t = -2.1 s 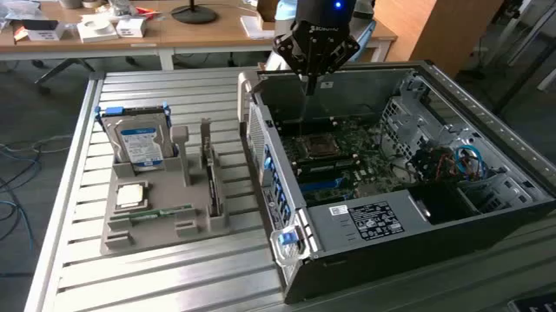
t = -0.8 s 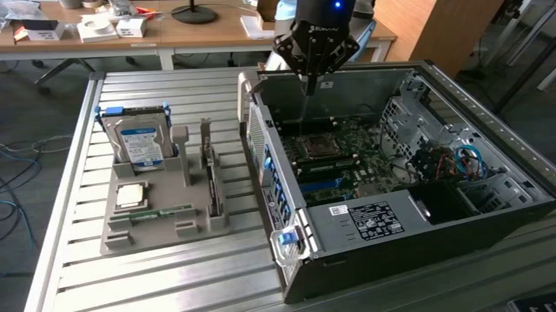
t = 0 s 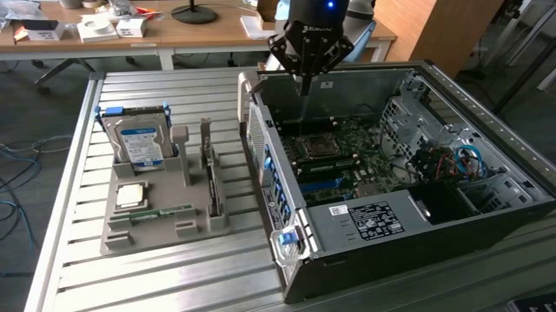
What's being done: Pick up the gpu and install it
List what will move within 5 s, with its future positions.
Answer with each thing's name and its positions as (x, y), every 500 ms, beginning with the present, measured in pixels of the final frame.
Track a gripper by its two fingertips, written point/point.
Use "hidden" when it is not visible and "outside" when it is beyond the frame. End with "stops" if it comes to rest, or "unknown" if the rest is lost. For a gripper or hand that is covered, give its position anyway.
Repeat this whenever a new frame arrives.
gripper: (303, 92)/(303, 92) (298, 92)/(298, 92) (292, 93)/(292, 93) (287, 94)/(286, 94) (281, 94)/(281, 94) (273, 95)/(273, 95) (265, 95)/(265, 95) (257, 96)/(257, 96) (249, 97)/(249, 97) (243, 97)/(243, 97) (236, 98)/(235, 98)

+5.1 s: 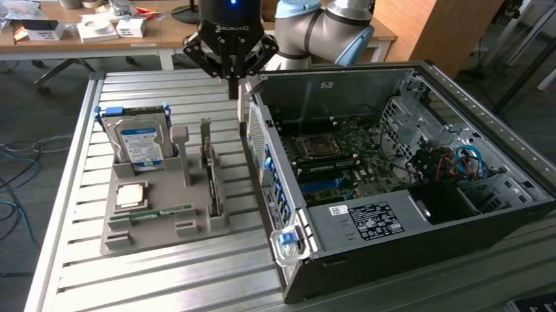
gripper: (234, 98)/(234, 98) (226, 98)/(225, 98) (218, 99)/(217, 99) (210, 100)/(210, 100) (206, 100)/(205, 100) (206, 100)/(205, 100) (206, 100)/(205, 101) (206, 103)/(206, 103) (207, 106)/(207, 106) (208, 109)/(207, 109) (208, 110)/(208, 110)

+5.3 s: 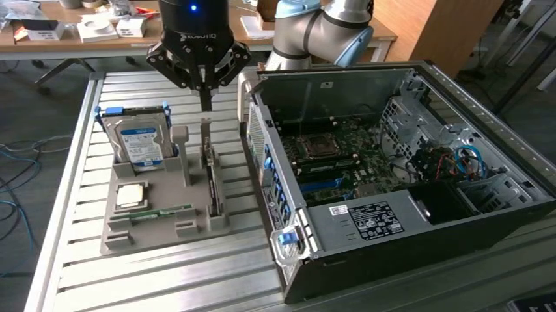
gripper: (208, 110)/(208, 110) (208, 110)/(208, 110) (208, 110)/(207, 110) (214, 110)/(201, 111) (220, 109)/(195, 111) (220, 109)/(195, 111) (221, 114)/(195, 116) (221, 118)/(196, 120) (222, 122)/(197, 124) stops

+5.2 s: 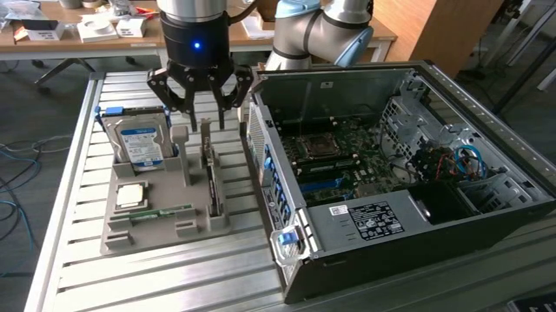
gripper: (222, 128)/(198, 130) (222, 131)/(198, 133) (222, 132)/(198, 134) (222, 134)/(198, 136) (222, 134)/(198, 136) (222, 135)/(198, 137) (223, 137)/(199, 139) stops

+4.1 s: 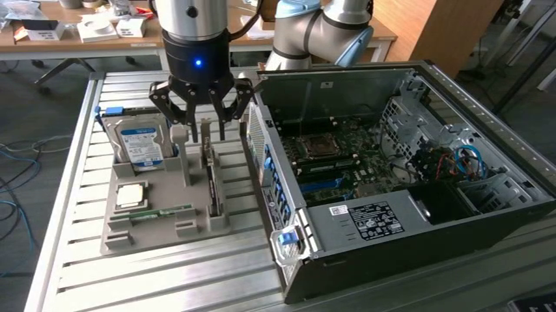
gripper: (223, 139)/(199, 141) (223, 140)/(199, 142) (223, 140)/(199, 142) (223, 143)/(199, 145) (223, 145)/(200, 148) (223, 149)/(200, 151) (224, 150)/(201, 152) (224, 152)/(201, 154) (225, 155)/(202, 157) (225, 158)/(202, 161) (226, 159)/(202, 162)

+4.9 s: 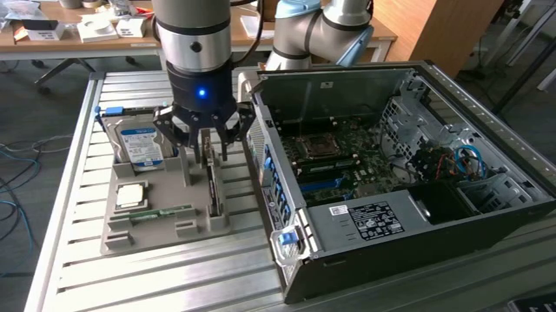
gripper: (226, 159)/(202, 162) (225, 162)/(202, 164) (225, 164)/(202, 167) (225, 164)/(202, 167) (227, 164)/(204, 167) (227, 165)/(204, 167) (227, 167)/(204, 170) (227, 170)/(205, 172) (227, 171)/(205, 173) stops

